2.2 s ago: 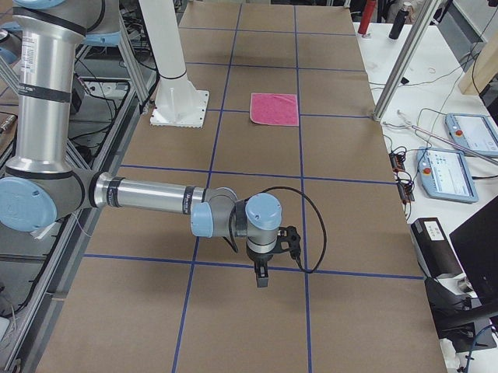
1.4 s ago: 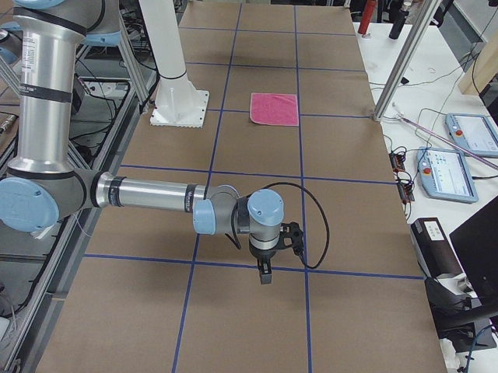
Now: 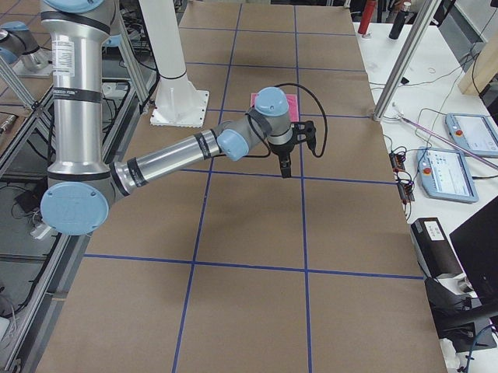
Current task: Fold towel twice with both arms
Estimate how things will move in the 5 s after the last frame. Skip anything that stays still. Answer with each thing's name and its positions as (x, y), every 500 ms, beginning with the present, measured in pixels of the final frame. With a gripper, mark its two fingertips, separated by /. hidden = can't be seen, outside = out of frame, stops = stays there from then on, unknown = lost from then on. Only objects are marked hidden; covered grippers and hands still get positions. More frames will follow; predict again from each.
robot's left gripper: outside (293, 6)/(289, 10) (284, 30)/(284, 32) (273, 53)/(276, 55) (264, 67)/(267, 69) (261, 70)/(264, 72) (260, 71)/(263, 73) (260, 71)/(263, 73) (260, 72)/(263, 74) (259, 74)/(261, 77) (254, 81)/(257, 83)
robot's right gripper: (286, 153)/(288, 174) (286, 123)/(283, 142) (277, 110)/(272, 127) (268, 104)/(259, 120) (260, 106)/(250, 119) (258, 111)/(249, 122) (257, 114)/(250, 122) (256, 117)/(252, 121) (256, 118)/(253, 120) (255, 117)/(255, 117) (255, 117)/(255, 117)

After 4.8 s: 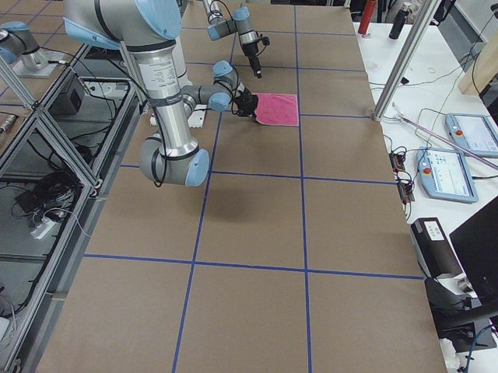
robot's left gripper: (256, 77)/(259, 79) (254, 85)/(258, 87) (255, 89)/(261, 90) (256, 90)/(261, 92) (255, 92)/(260, 94) (252, 94)/(257, 96) (254, 94)/(259, 96) (254, 94)/(259, 95) (254, 94)/(259, 95) (254, 95)/(259, 97) (255, 99)/(260, 100)

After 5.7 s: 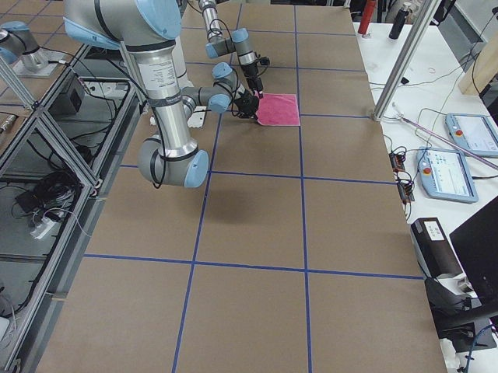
robot's left gripper: (257, 96)/(262, 97) (255, 95)/(259, 96) (254, 96)/(257, 97) (255, 95)/(256, 96) (253, 93)/(254, 94) (251, 95)/(252, 95) (251, 94)/(252, 95) (252, 93)/(252, 93) (251, 90)/(251, 90) (258, 88)/(258, 88) (269, 90)/(269, 90)
robot's right gripper: (256, 119)/(256, 119) (256, 119)/(256, 119) (256, 119)/(256, 119) (256, 119)/(256, 119) (256, 119)/(256, 119) (256, 120)/(256, 120) (256, 120)/(256, 120) (254, 116)/(254, 116) (246, 114)/(246, 114) (258, 117)/(258, 117) (265, 116)/(265, 116)

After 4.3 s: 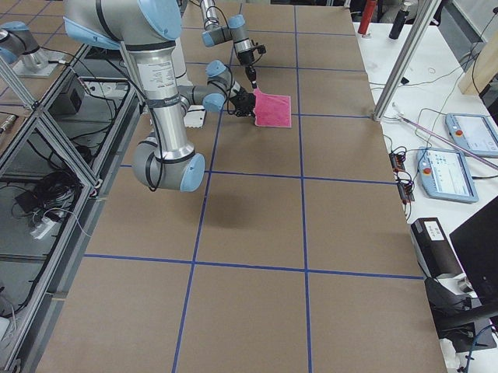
robot's left gripper: (255, 89)/(255, 89) (265, 89)/(265, 89) (274, 89)/(274, 89) (277, 89)/(277, 89) (279, 91)/(279, 91) (280, 91)/(280, 91) (281, 92)/(281, 92) (284, 93)/(284, 94) (285, 94)/(285, 94) (284, 93)/(286, 94) (278, 88)/(284, 92)
robot's right gripper: (254, 116)/(254, 116) (264, 116)/(264, 116) (270, 117)/(270, 117) (275, 119)/(275, 119) (277, 117)/(277, 117) (282, 117)/(282, 117) (283, 119)/(283, 119) (284, 120)/(284, 120) (284, 122)/(284, 122) (288, 117)/(282, 124) (291, 112)/(281, 125)

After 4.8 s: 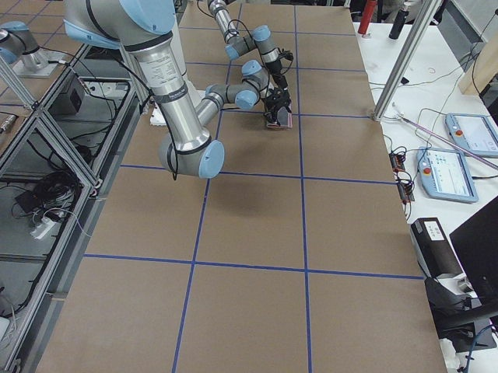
robot's left gripper: (282, 91)/(286, 94) (276, 87)/(281, 91) (271, 90)/(276, 94) (268, 93)/(273, 97) (268, 94)/(273, 97) (270, 94)/(274, 97) (271, 94)/(275, 97) (271, 94)/(275, 96) (272, 95)/(273, 96) (272, 95)/(273, 95) (277, 90)/(277, 90)
robot's right gripper: (290, 113)/(280, 125) (292, 116)/(283, 130) (293, 126)/(288, 141) (296, 139)/(295, 156) (297, 140)/(296, 157) stops

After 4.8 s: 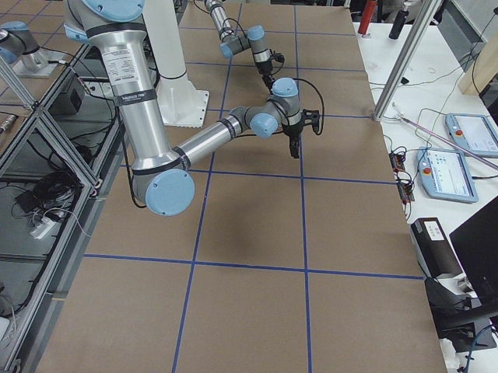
robot's left gripper: (274, 94)/(274, 94) (281, 84)/(281, 84) (283, 77)/(283, 77) (281, 87)/(281, 87) (272, 95)/(272, 95) (272, 99)/(272, 99) (273, 100)/(273, 100) (274, 104)/(275, 105) (275, 92)/(277, 100) (278, 61)/(277, 71) (287, 25)/(283, 35)
robot's right gripper: (297, 141)/(297, 158) (297, 147)/(297, 164) (298, 162)/(299, 179) (298, 166)/(300, 184) (298, 167)/(300, 185) (298, 167)/(300, 185) (298, 167)/(300, 185) (298, 167)/(300, 185) (297, 169)/(299, 187) (293, 191)/(297, 211) (277, 231)/(283, 256)

